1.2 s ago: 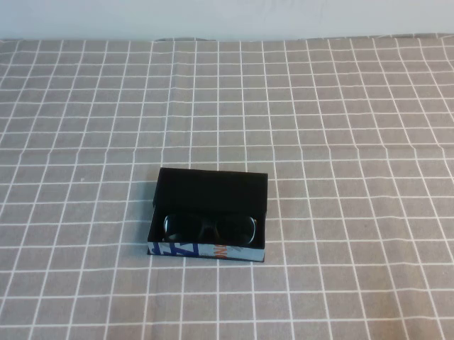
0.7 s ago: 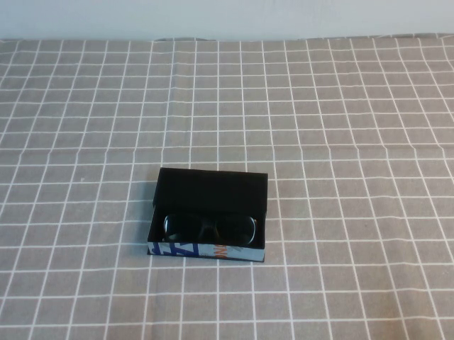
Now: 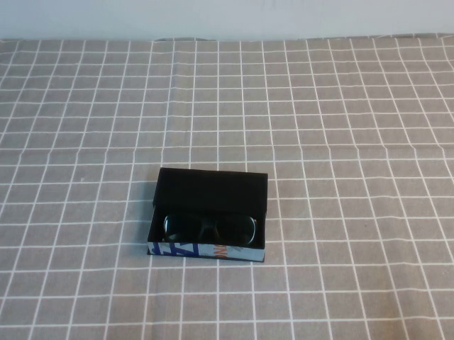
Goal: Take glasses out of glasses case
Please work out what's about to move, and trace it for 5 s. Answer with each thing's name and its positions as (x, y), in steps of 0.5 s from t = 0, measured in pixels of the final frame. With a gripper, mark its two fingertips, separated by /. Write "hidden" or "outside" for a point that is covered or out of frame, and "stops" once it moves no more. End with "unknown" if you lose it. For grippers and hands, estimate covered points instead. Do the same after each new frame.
black-framed glasses: (210, 229) (210, 229) (210, 229) (210, 229) (211, 235) (212, 237) (212, 237) (212, 236) (212, 233) (245, 229) (324, 225)
black glasses case with printed front: (209, 215) (209, 215) (209, 215) (209, 215) (210, 221) (210, 224) (210, 224) (210, 222) (211, 219) (212, 216) (211, 209)
robot's right gripper: outside outside outside (311, 212)/(311, 212) (212, 226)/(216, 211) (214, 232)/(215, 215) (212, 235)/(213, 217) (211, 235)/(213, 212) (214, 239)/(215, 220) (215, 199)/(216, 197) (316, 206)/(318, 206)

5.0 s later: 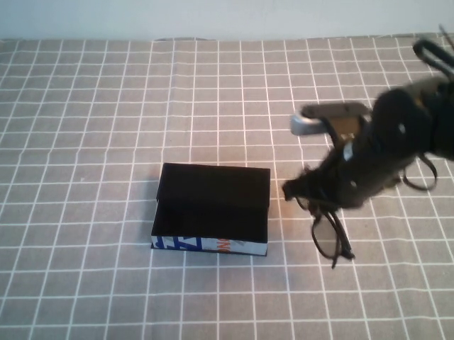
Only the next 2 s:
black-framed glasses: (324, 225) (321, 239) stops
robot's right gripper: (316, 206)/(318, 206) (316, 230)/(326, 230) (344, 211)/(357, 210) (403, 261)/(403, 261) outside

